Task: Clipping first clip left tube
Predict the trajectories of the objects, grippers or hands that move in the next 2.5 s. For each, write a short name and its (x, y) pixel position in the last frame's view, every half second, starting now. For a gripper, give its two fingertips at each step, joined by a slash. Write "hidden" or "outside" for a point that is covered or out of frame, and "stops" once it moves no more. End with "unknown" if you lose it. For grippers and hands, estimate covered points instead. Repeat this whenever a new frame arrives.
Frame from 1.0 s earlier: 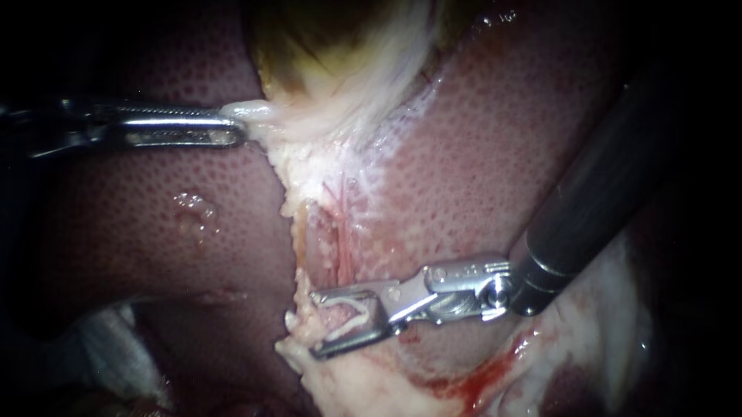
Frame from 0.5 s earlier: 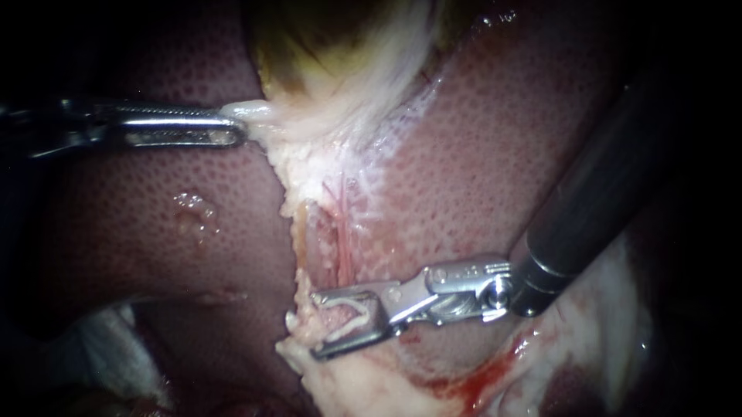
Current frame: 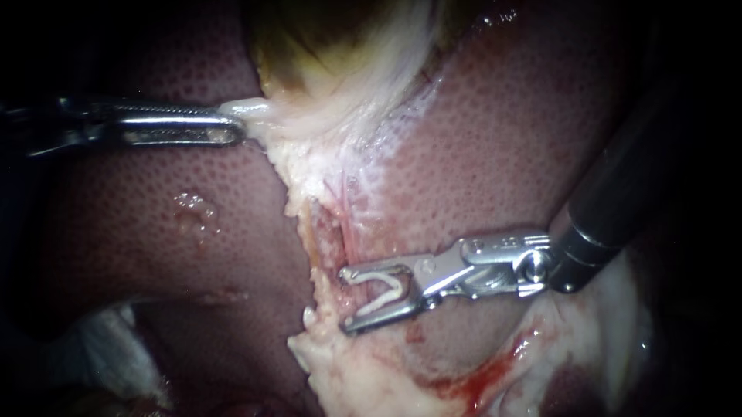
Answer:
white surgical clip: (378, 292) (355, 290) (337, 297) (324, 303) (318, 304) (314, 303)
right gripper: (341, 273)/(345, 328) (322, 270)/(322, 326) (303, 277)/(303, 332) (288, 285)/(291, 336) (282, 295)/(286, 327) (281, 301)/(282, 313)

